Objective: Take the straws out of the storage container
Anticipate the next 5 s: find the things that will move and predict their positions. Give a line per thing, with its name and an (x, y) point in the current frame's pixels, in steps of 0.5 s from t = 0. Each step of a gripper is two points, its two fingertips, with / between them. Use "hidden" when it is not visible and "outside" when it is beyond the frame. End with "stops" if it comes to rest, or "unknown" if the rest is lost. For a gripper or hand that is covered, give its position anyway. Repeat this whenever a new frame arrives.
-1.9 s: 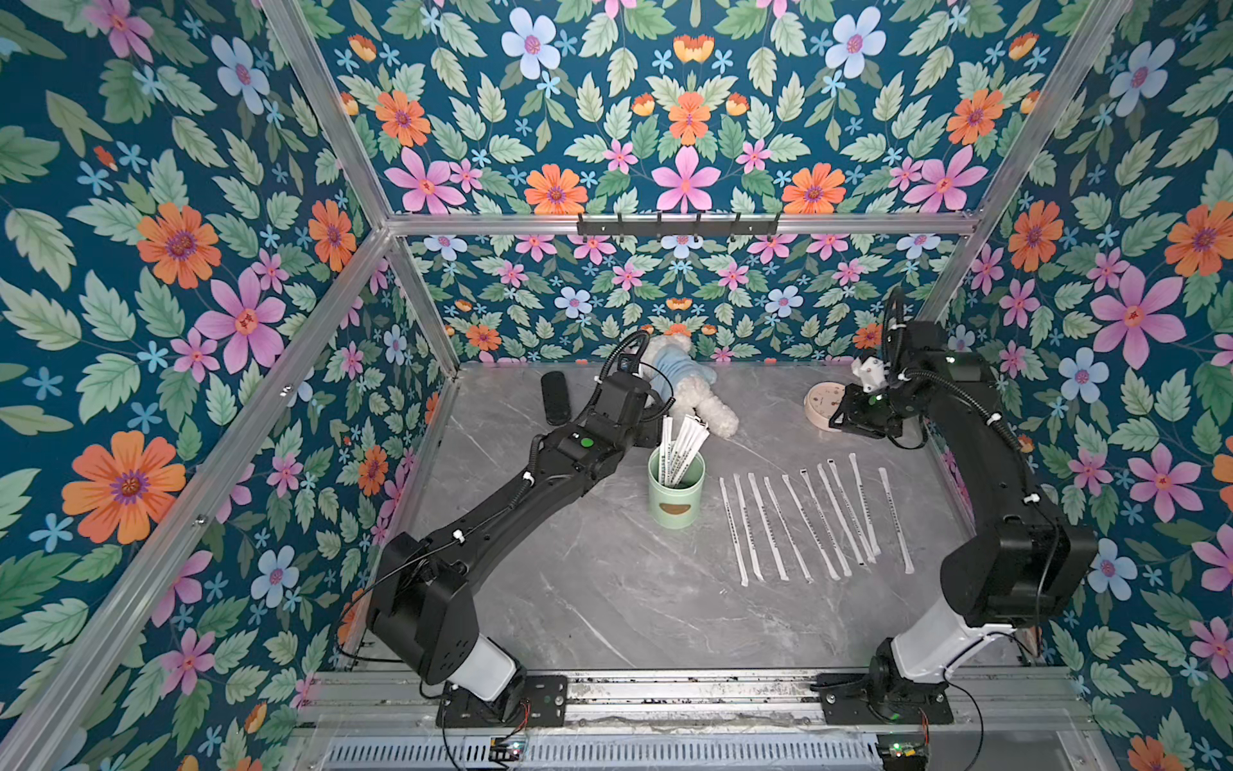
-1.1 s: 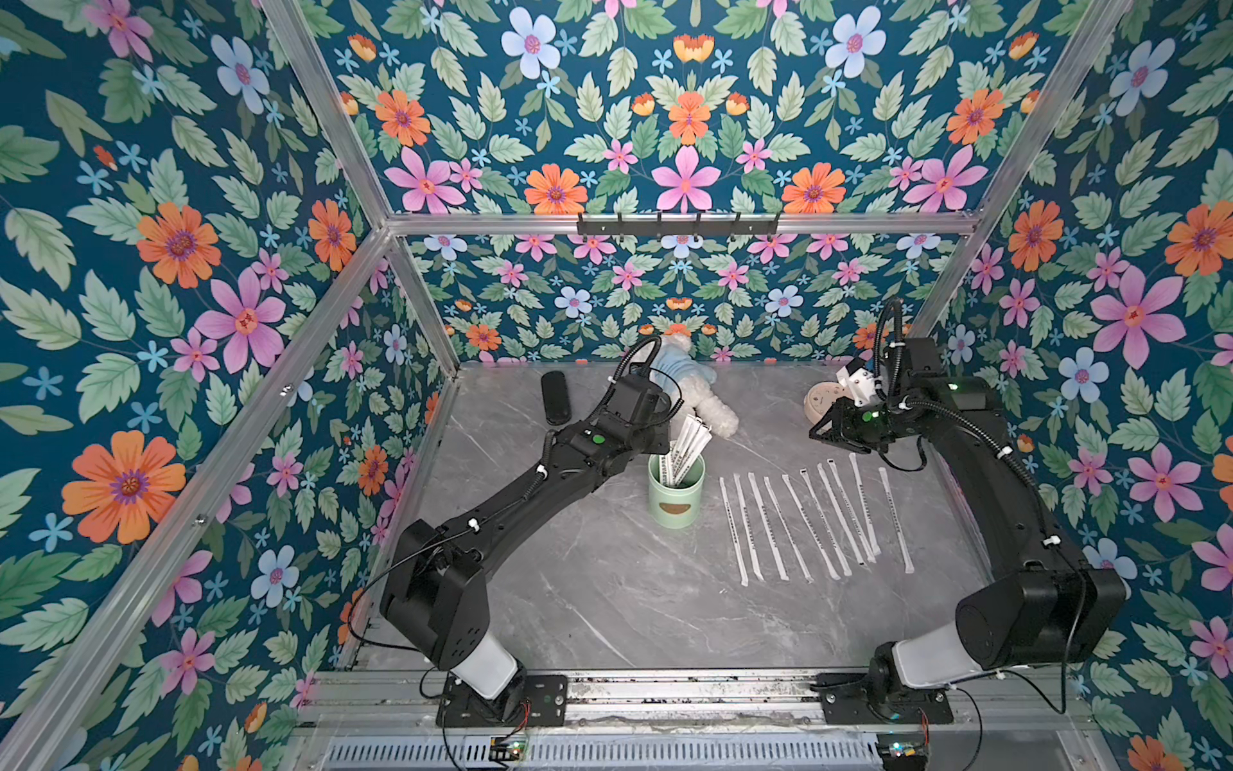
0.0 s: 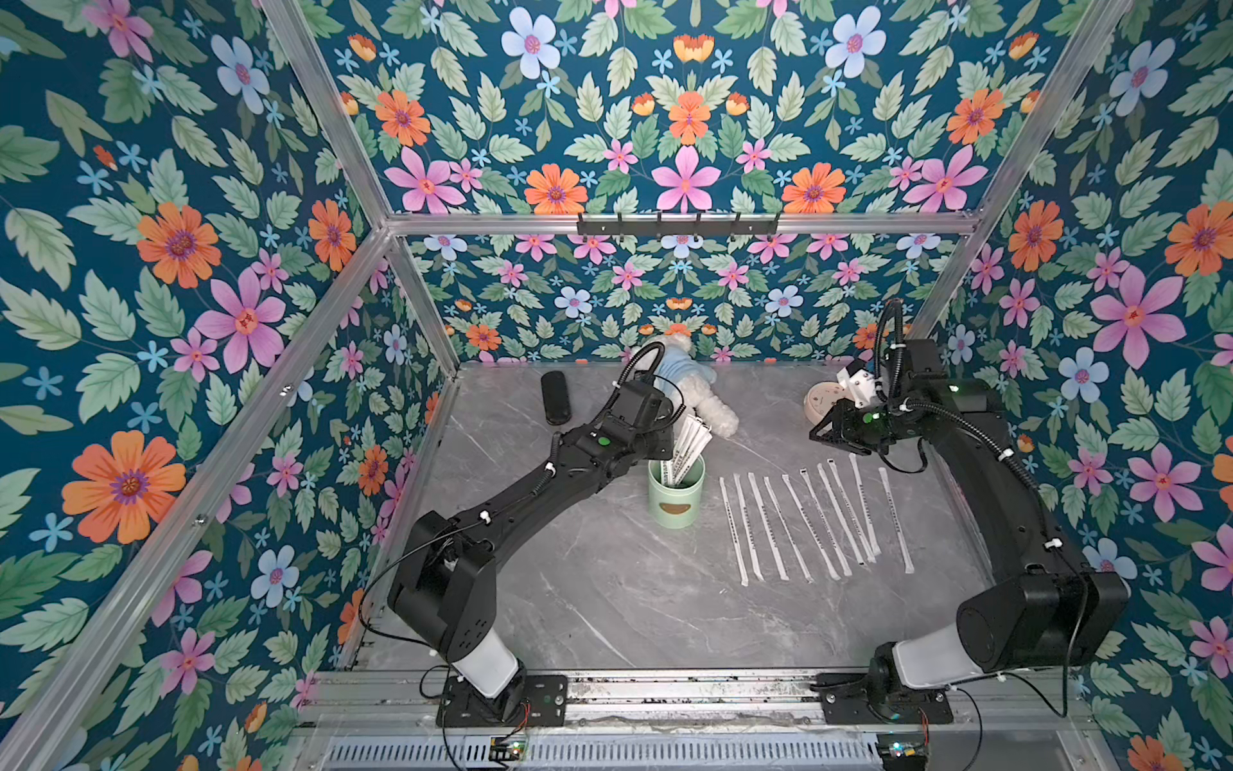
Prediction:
white paper-wrapped straw: (665, 461) (662, 460) (647, 438) (624, 459) (601, 522) (608, 530) stops
robot's left gripper: (659, 433)/(663, 433) (657, 428)/(658, 428) (643, 396)/(644, 396) (586, 397)/(587, 397) (598, 469)/(599, 469) (608, 480)/(609, 480) (607, 482)/(613, 482) (604, 475)/(616, 473) (629, 444)/(640, 443) (657, 426)/(668, 426) (658, 428)/(669, 427)

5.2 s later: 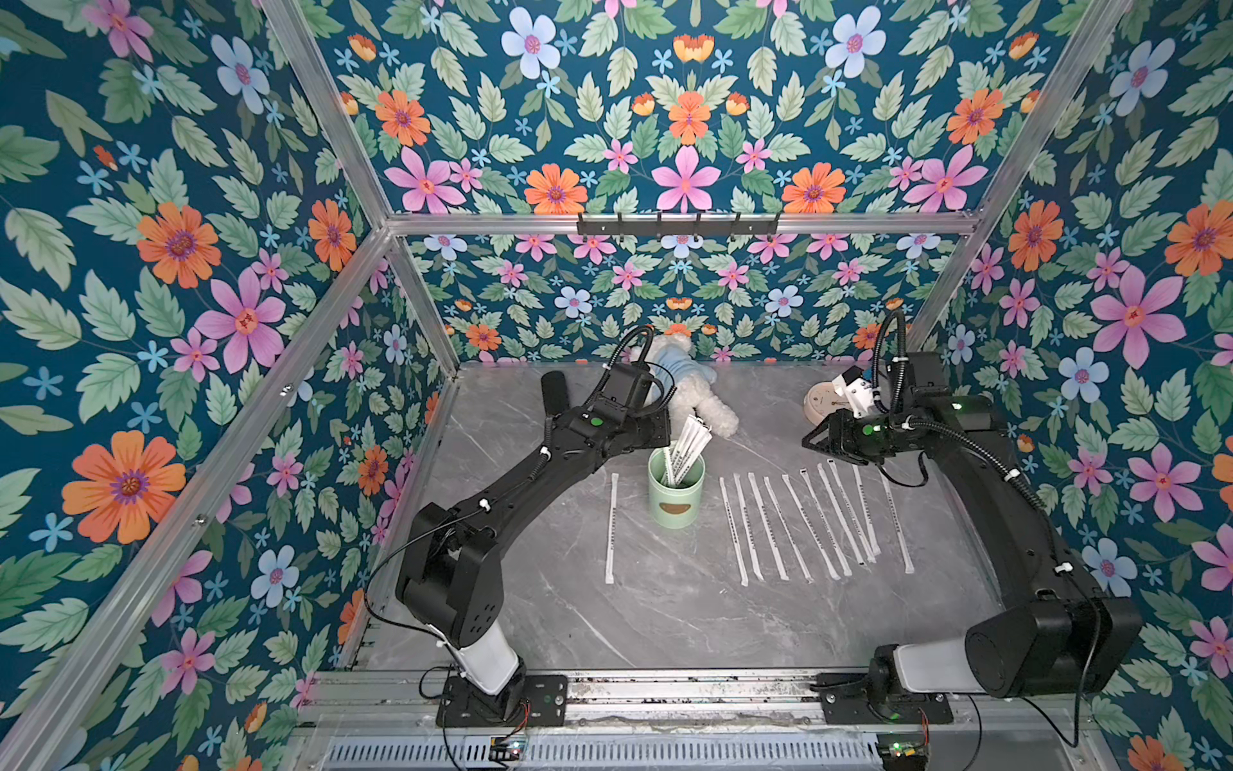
white paper-wrapped straw: (669, 461) (669, 461) (669, 459) (667, 443) (642, 431) (587, 449) (566, 489) (575, 524) (575, 523) (573, 522) (565, 522)
robot's left gripper: (659, 428)/(669, 427) (662, 429)/(667, 428) (663, 429)/(666, 429) (659, 401)/(660, 401) (634, 378)/(636, 378) (574, 383)/(576, 383) (554, 437)/(555, 437) (580, 472)/(581, 472) (590, 472)/(591, 472) (590, 471)/(591, 471) (580, 470)/(587, 469)

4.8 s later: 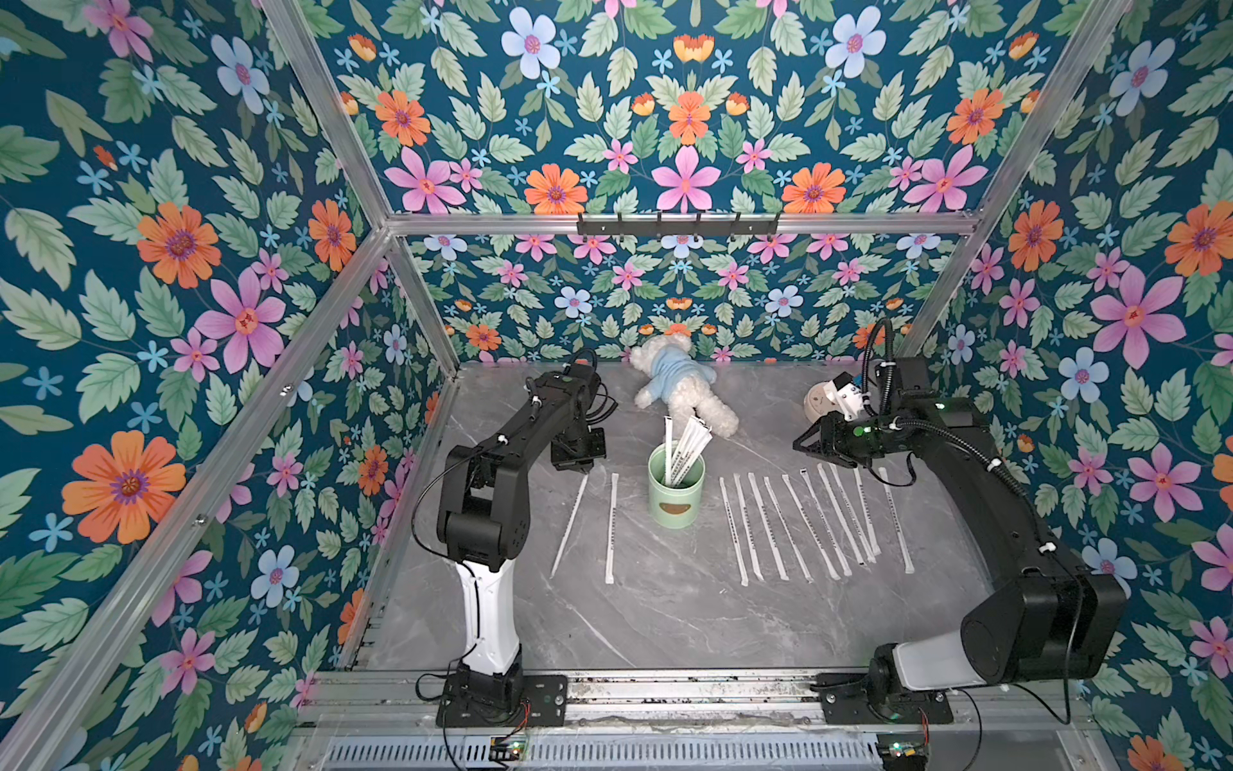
white paper-wrapped straw: (669, 459) (669, 459) (669, 459) (669, 459) (670, 461) (670, 461) (674, 457) (653, 471) (615, 498) (591, 518) (589, 528)
robot's left gripper: (586, 472)/(588, 471) (576, 468)/(586, 466) (613, 424)/(628, 421) (655, 422)/(670, 421) (660, 425)/(675, 425) (669, 427)/(679, 426) (673, 424)/(676, 423) (661, 413)/(664, 413) (619, 385)/(622, 385) (588, 463)/(590, 464) (592, 475)/(594, 475)

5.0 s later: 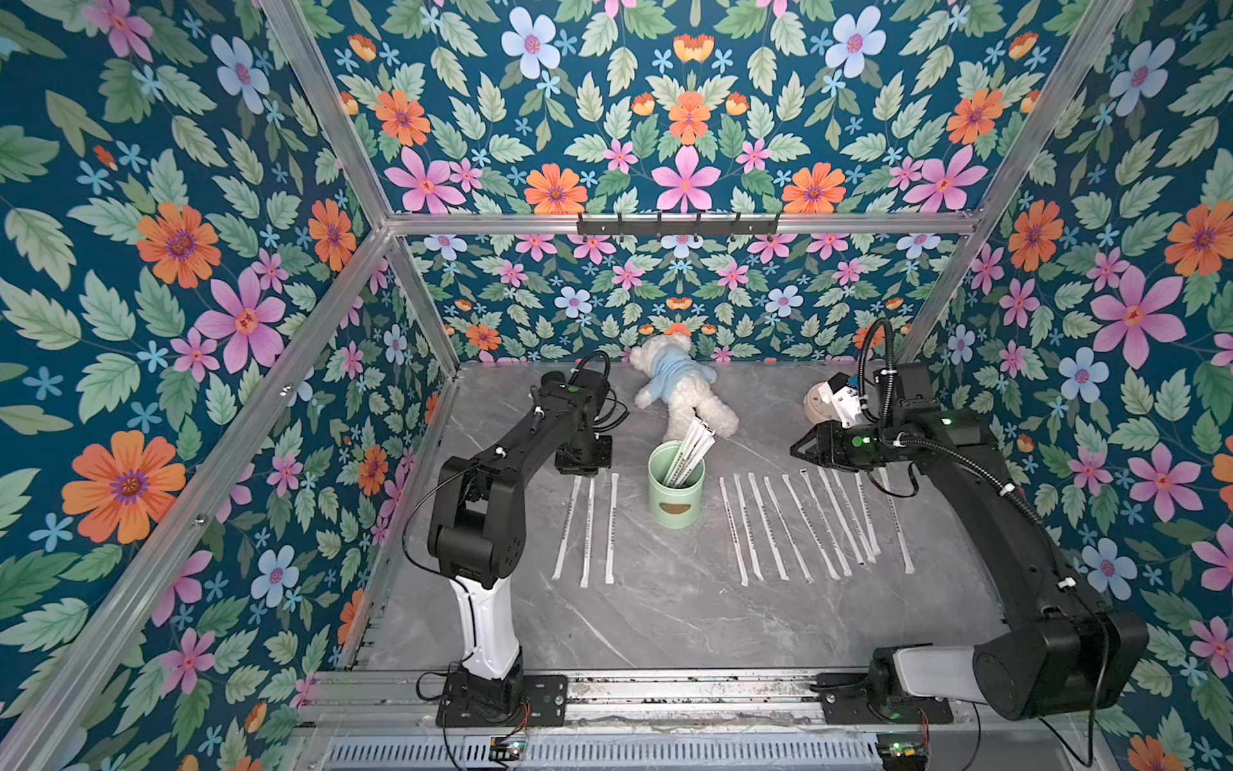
robot's left gripper: (592, 475)/(594, 475) (594, 481)/(596, 481) (593, 485)/(598, 485) (590, 484)/(601, 483) (594, 479)/(606, 479) (600, 478)/(612, 476) (600, 471)/(611, 468) (642, 440)/(657, 441) (667, 438)/(681, 440) (678, 444)/(692, 448) (681, 444)/(694, 448)
robot's right gripper: (791, 451)/(804, 454) (773, 468)/(788, 466) (771, 471)/(787, 469) stops

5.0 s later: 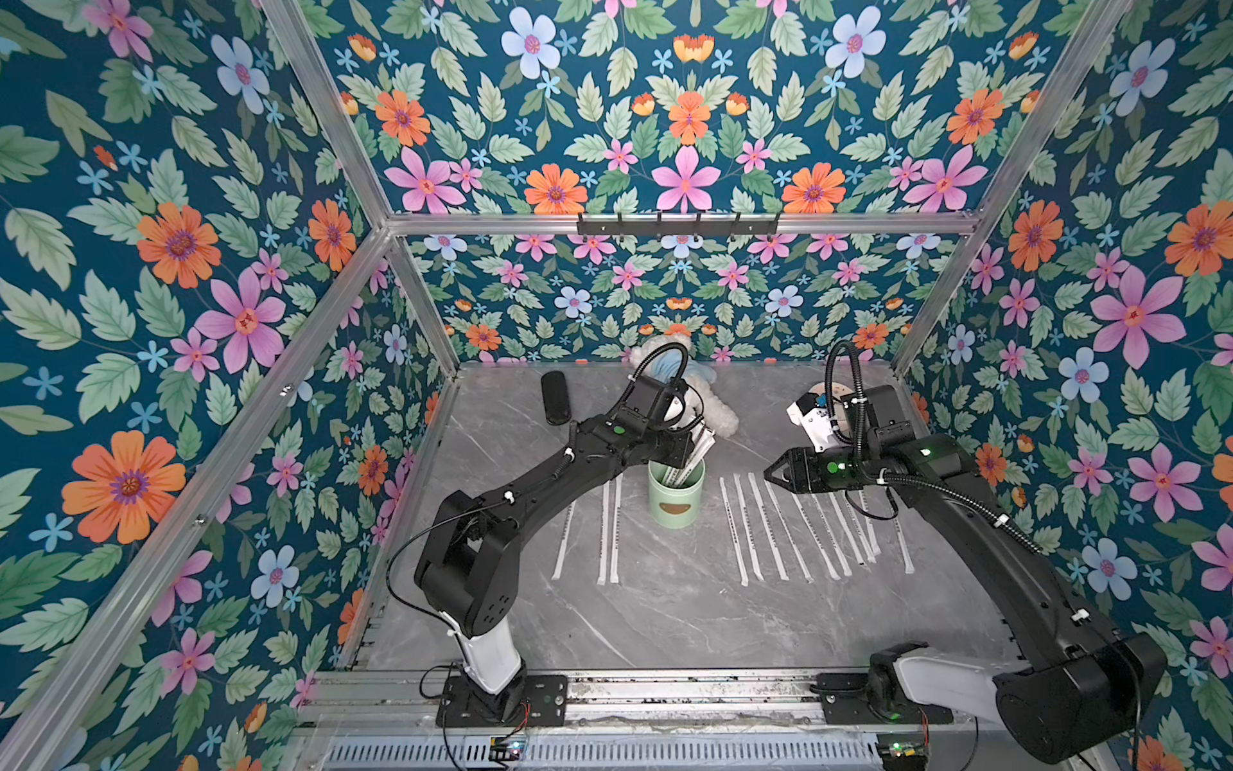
white paper-wrapped straw: (678, 459) (678, 461) (676, 461) (676, 461) (676, 461) (674, 459) (648, 458) (574, 472) (586, 513) (586, 520) (586, 527)
robot's left gripper: (681, 444)/(694, 448) (682, 446)/(691, 449) (676, 445)/(684, 448) (681, 448)/(690, 450) (684, 449)/(686, 450) (679, 447)/(681, 447) (652, 369)/(655, 370) (576, 428)/(579, 428) (588, 473)/(592, 473) (590, 488)/(593, 488) (589, 496)/(594, 496)

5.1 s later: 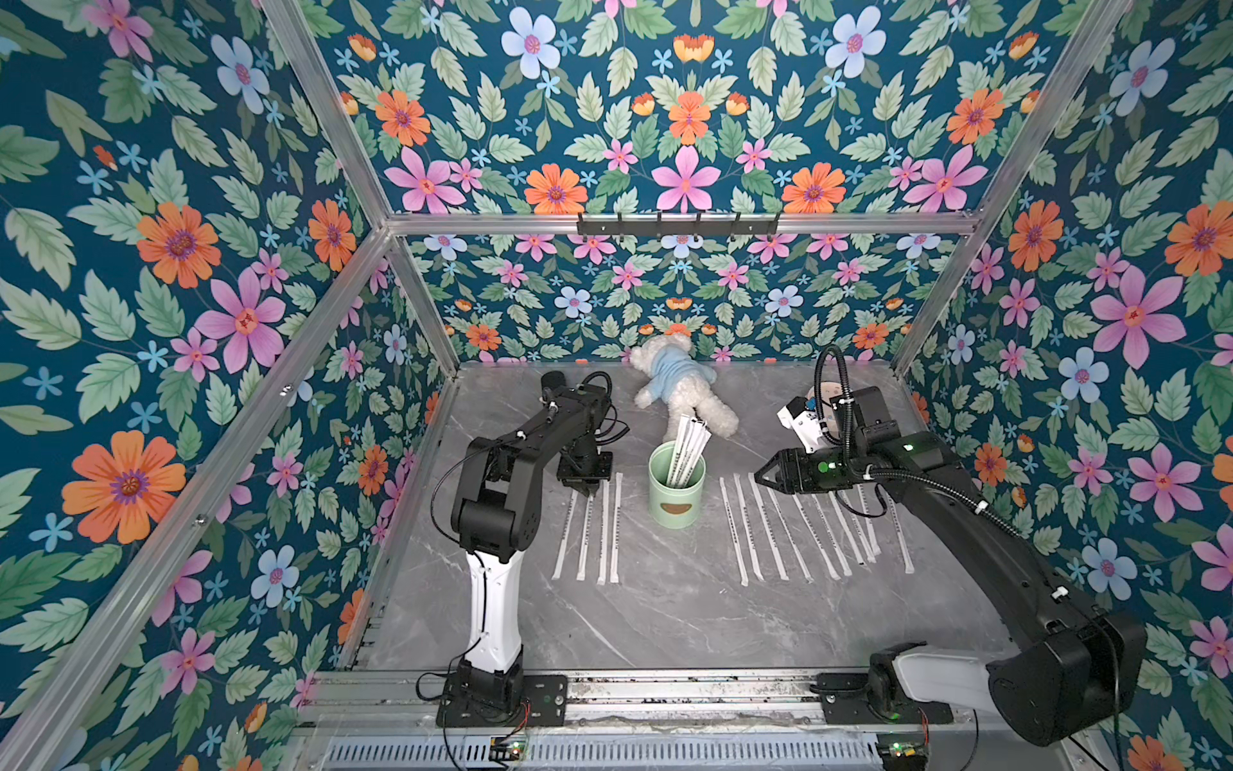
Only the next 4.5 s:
white paper-wrapped straw: (676, 457) (676, 457) (676, 457) (676, 457) (676, 457) (671, 460) (672, 461) (668, 458) (661, 453) (645, 416)
robot's left gripper: (589, 495)/(595, 495) (587, 484)/(593, 484) (640, 418)/(651, 419) (670, 424)/(680, 426) (671, 427)/(682, 429) (675, 430)/(687, 432) (678, 432)/(686, 434) (674, 424)/(679, 425) (661, 410)/(666, 411) (645, 356)/(650, 357)

